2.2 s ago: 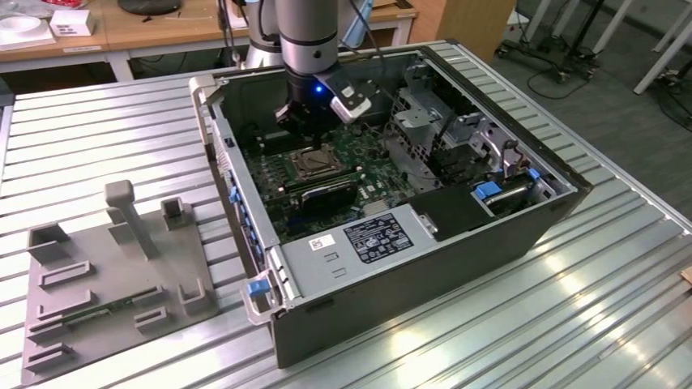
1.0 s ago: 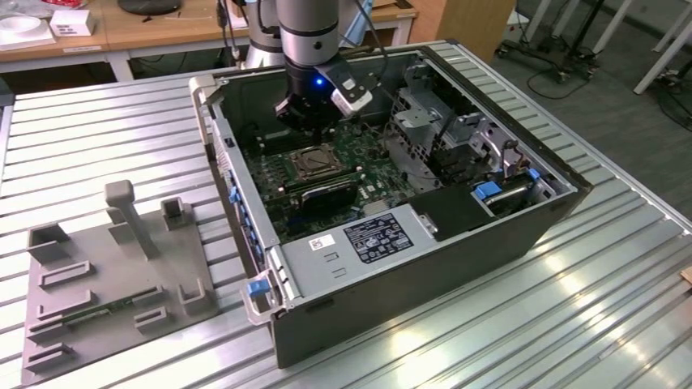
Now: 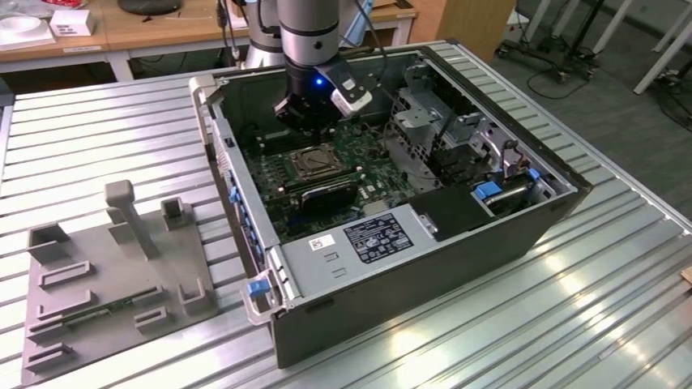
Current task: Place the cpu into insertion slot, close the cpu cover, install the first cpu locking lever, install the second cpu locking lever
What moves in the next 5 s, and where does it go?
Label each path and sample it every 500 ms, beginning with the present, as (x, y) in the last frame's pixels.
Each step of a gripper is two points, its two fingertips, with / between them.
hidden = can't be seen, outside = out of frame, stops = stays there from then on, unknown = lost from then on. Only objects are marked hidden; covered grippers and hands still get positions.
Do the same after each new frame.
gripper: (317, 144)/(316, 144) (318, 146)/(317, 146) (320, 149)/(320, 149) (322, 153)/(322, 153) (323, 155)/(323, 155) (324, 156)/(323, 156) (324, 157)/(324, 158) (320, 160)/(320, 160) stops

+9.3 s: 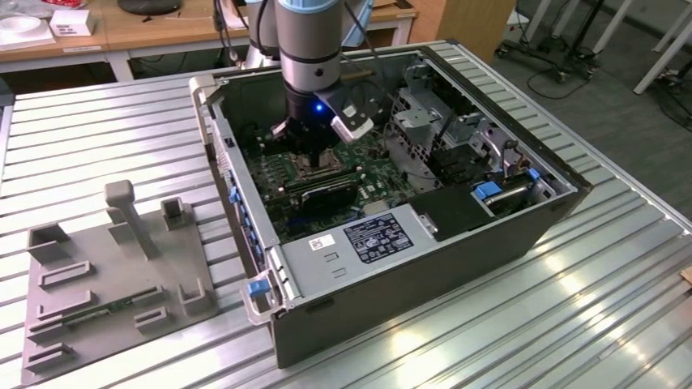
gripper: (315, 166)/(315, 166) (315, 168)/(315, 168) (315, 170)/(315, 170) (314, 170)/(314, 170) (311, 173)/(311, 173) (311, 173)/(311, 173) (309, 174)/(309, 174) stops

